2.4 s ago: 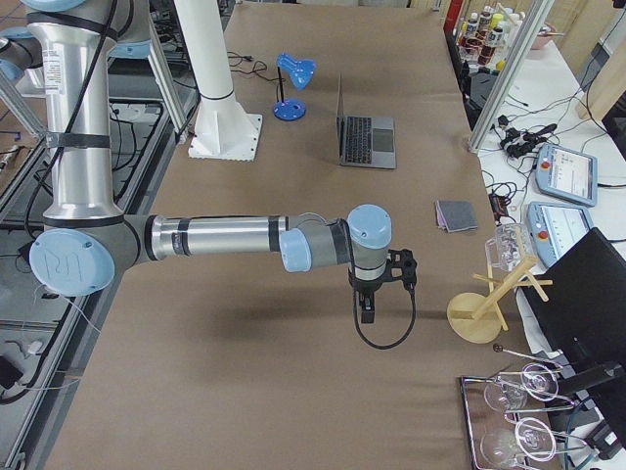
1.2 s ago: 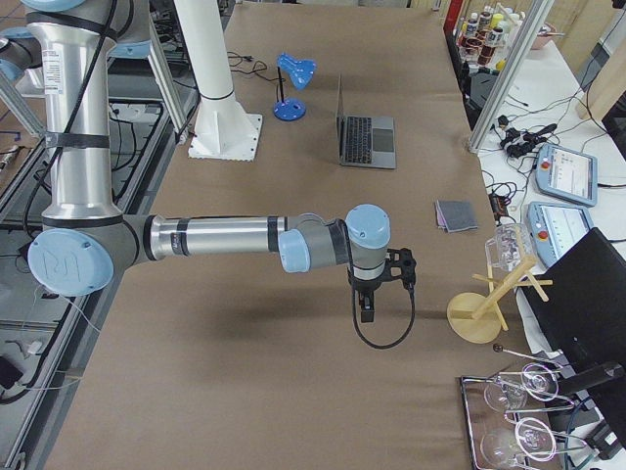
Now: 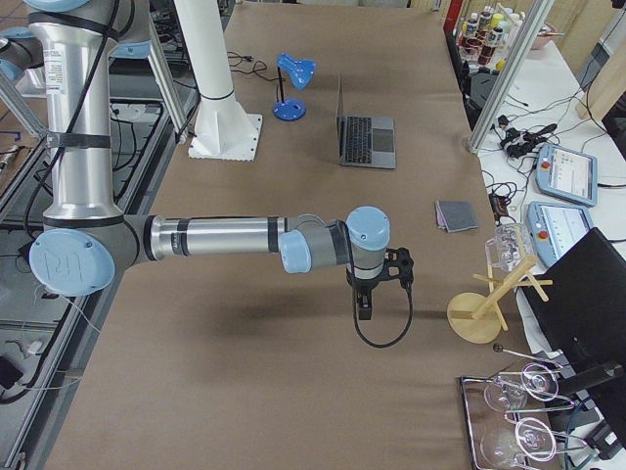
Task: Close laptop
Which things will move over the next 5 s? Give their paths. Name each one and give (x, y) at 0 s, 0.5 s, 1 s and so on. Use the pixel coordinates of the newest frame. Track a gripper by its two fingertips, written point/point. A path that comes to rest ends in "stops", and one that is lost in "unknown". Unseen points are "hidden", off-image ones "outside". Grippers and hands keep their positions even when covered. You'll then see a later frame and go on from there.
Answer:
left gripper: (365, 320)/(365, 317) (363, 298)/(363, 295) (362, 276)/(362, 273) (360, 254)/(360, 252) (341, 194)/(341, 192) (321, 155)/(321, 153) (321, 138)/(321, 136) (328, 127)/(328, 125) (334, 118)/(334, 116) (338, 116)/(338, 114) (342, 115)/(342, 113)
right gripper: outside outside outside outside (345, 32)/(345, 30) (334, 54)/(334, 52) (331, 66)/(331, 64) (333, 73)/(333, 71) (335, 79)/(335, 77) (339, 79)/(339, 77) (344, 80)/(344, 79)

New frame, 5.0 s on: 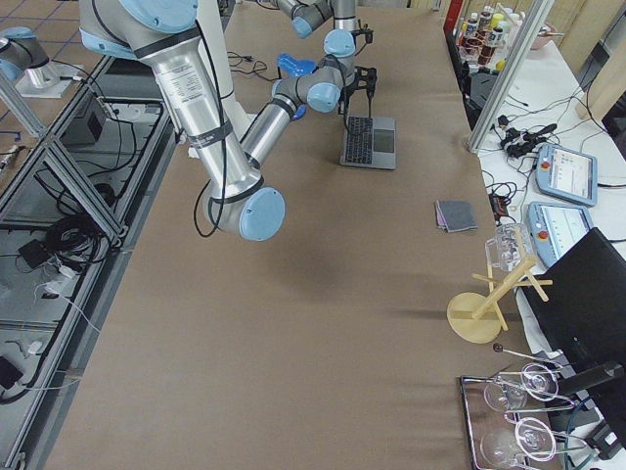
left gripper: (341, 115)/(341, 113) (352, 122)/(352, 120) (362, 129)/(362, 127) (373, 136)/(373, 134) (384, 145)/(384, 143) (395, 153)/(395, 151) (400, 151)/(400, 149) (403, 171)/(403, 169) (404, 230)/(404, 227) (389, 266)/(389, 263) (373, 301)/(373, 298)
right gripper: (343, 80)/(343, 78) (354, 85)/(354, 83) (364, 90)/(364, 88) (372, 97)/(372, 95) (378, 106)/(378, 104) (385, 114)/(385, 112) (392, 102)/(392, 100) (391, 78)/(391, 76) (376, 35)/(376, 33) outside outside

